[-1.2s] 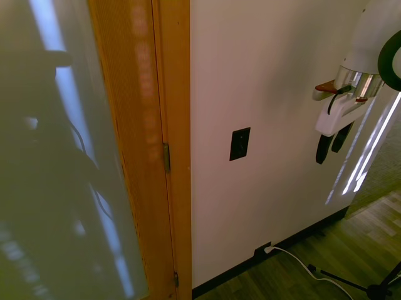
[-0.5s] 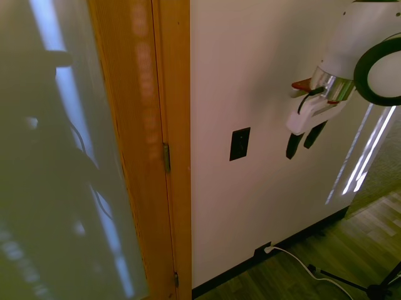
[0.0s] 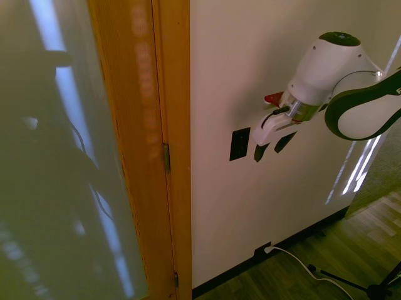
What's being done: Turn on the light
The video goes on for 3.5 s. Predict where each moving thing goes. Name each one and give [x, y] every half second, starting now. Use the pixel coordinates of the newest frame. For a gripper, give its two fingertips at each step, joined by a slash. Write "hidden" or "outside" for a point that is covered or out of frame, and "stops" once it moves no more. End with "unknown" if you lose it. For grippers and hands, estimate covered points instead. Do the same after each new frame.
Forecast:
robot gripper: [257, 161]/[276, 152] [236, 156]/[257, 149] [234, 157]/[254, 150] [235, 156]/[251, 151] [238, 154]/[245, 151] [240, 150]/[243, 149] [244, 144]/[246, 143] [255, 129]/[257, 128]

